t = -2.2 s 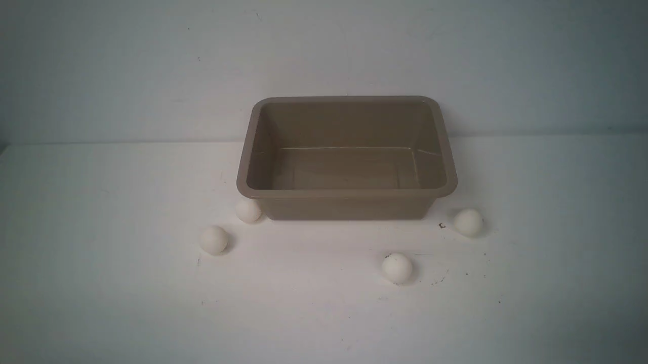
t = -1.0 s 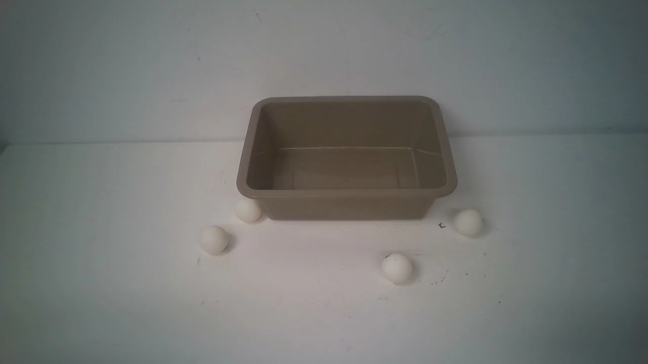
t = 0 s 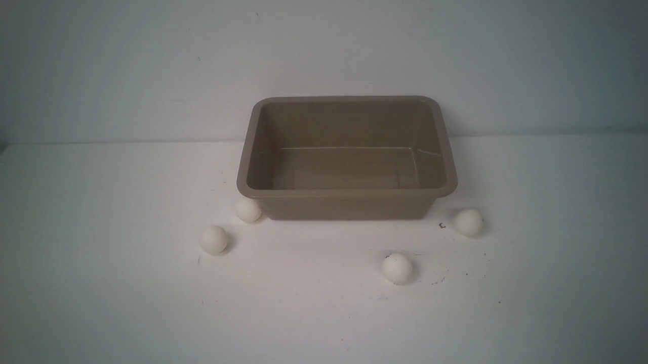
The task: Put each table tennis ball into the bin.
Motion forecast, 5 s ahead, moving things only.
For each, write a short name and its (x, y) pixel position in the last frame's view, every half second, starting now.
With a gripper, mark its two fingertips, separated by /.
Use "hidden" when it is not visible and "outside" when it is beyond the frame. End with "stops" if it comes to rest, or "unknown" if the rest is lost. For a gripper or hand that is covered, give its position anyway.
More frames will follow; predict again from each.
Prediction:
white table tennis ball: (468, 222) (468, 222) (468, 222) (468, 222) (468, 222) (468, 222) (468, 222) (468, 222) (470, 217) (456, 177) (409, 160)
robot's left gripper: outside outside (19, 272)/(19, 272) (130, 221)/(130, 221) (144, 221)/(144, 221) (150, 217)/(150, 217) (150, 217)/(150, 217) (150, 217)/(150, 217) (150, 217)/(150, 217) (150, 217)/(150, 217) (152, 223)/(152, 223)
robot's right gripper: outside outside outside (594, 218)/(594, 218) (510, 194)/(511, 194) (472, 207)/(503, 193) (464, 230)/(495, 209) (454, 233)/(483, 212) (458, 234)/(476, 222) (450, 159)/(472, 147) (386, 151)/(406, 141)

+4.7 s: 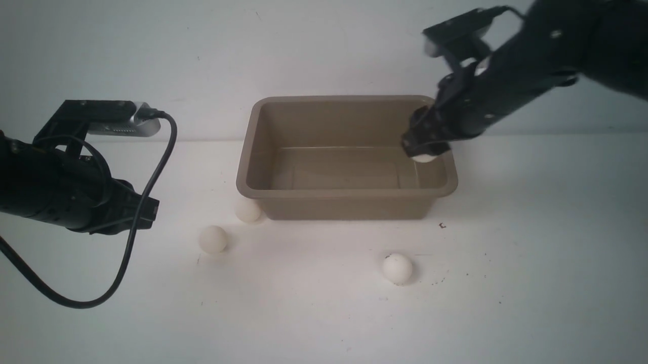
white table tennis ball: (424, 149) (399, 168) (383, 169) (368, 150) (362, 147) (370, 148) (377, 148) (379, 149) (373, 150) stops
white table tennis ball with logo: (398, 268) (398, 268) (398, 268) (398, 268) (398, 268) (398, 268) (398, 269) (380, 262) hidden hidden (346, 178)
robot's left gripper: (150, 218)/(150, 218) (153, 228)/(153, 228) (154, 233)/(154, 233) (155, 236)/(155, 236) (157, 235)/(157, 235) (159, 234)/(159, 234) (159, 234)/(159, 234) (159, 234)/(159, 234) (158, 230)/(158, 230) (167, 232)/(167, 232) (183, 224)/(195, 226)
robot's right gripper: (409, 148)/(431, 136) (381, 151)/(403, 140) (396, 133)/(425, 119) (398, 249)/(422, 231) (395, 265)/(419, 248) (384, 267)/(408, 251) (376, 268)/(400, 252) (387, 280)/(407, 265) (320, 115)/(343, 94) (370, 141)/(392, 124) (351, 72)/(387, 50)

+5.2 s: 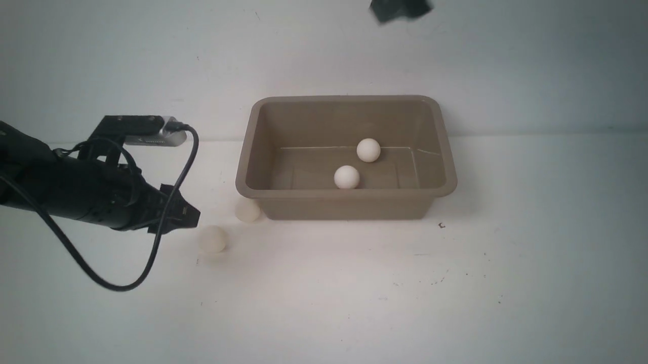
white table tennis ball with logo: (346, 178) (318, 169) (302, 168) (308, 172) (326, 172) (343, 176) (352, 177) (344, 176) (335, 176) (329, 176) (327, 176)
white table tennis ball: (213, 240) (213, 240) (213, 240) hidden hidden (297, 151) (301, 174) (308, 199) (325, 198) stops
robot's left gripper: (170, 215)/(196, 218) (190, 223)/(222, 226) (203, 231)/(235, 238) (206, 237)/(227, 241) (215, 148)/(238, 156) (285, 141)/(306, 150) (293, 172)/(311, 181) (286, 141)/(316, 158) (141, 124)/(163, 136) (178, 177)/(189, 194) (212, 184)/(215, 207)
robot's right gripper: (383, 5)/outside outside (610, 37)/outside outside outside outside outside outside outside outside outside

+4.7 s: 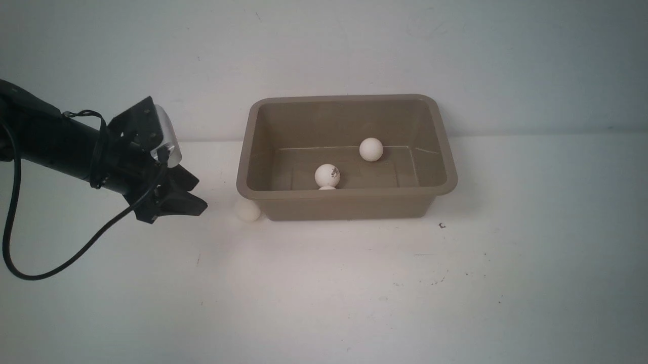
white table tennis ball: (248, 209) (248, 209) (248, 209) (248, 209) (247, 207) (151, 155) (262, 118) (289, 158) (285, 175) stops
robot's left gripper: (196, 187)/(202, 208) (216, 192)/(217, 215) (229, 189)/(234, 212) (243, 193)/(249, 215) (250, 197)/(258, 214) (151, 149)/(166, 158) (270, 103)/(284, 118) (279, 114)/(303, 131) (291, 24)/(299, 30) (173, 121)/(173, 121) (127, 247)/(127, 247)

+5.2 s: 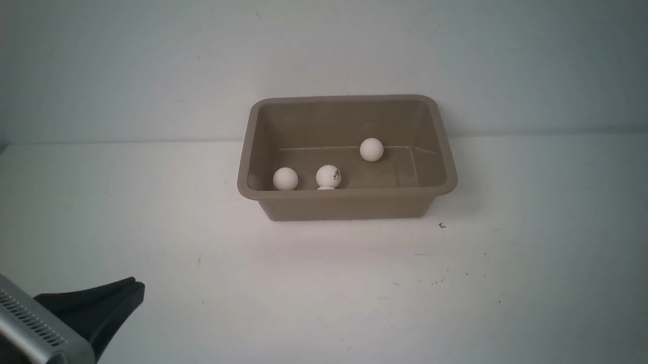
robot's left gripper: (138, 288)/(138, 288) (96, 227)/(96, 227) outside outside outside (7, 339)/(7, 339) (31, 350)/(31, 350) stops

